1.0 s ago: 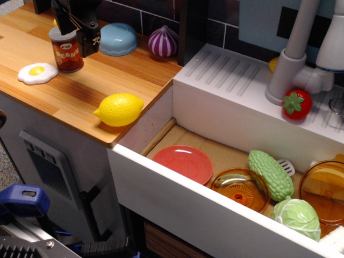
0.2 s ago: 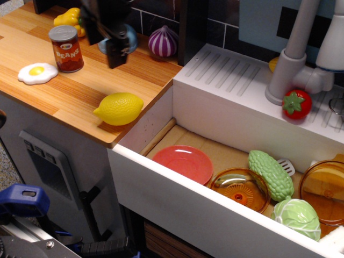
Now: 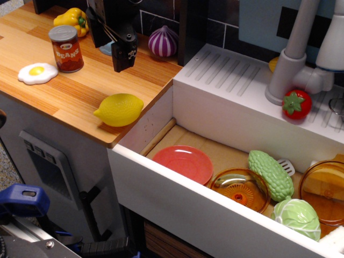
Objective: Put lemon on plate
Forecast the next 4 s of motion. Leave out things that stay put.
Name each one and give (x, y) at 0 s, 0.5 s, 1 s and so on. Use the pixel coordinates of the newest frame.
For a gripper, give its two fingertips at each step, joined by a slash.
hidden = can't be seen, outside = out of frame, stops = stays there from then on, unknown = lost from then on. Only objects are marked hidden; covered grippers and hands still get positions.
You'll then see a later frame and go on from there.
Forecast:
yellow lemon: (119, 110) (119, 110) (119, 110) (119, 109) (118, 109) (172, 109) (177, 134) (175, 138) (183, 146)
black robot gripper: (102, 46)/(123, 69) (107, 65)/(128, 90) (113, 84)/(133, 111) (110, 96)/(129, 123) (107, 104)/(126, 127) (160, 109)/(184, 129) (164, 131)/(190, 152) (161, 137)/(188, 153) (165, 144)/(196, 159)

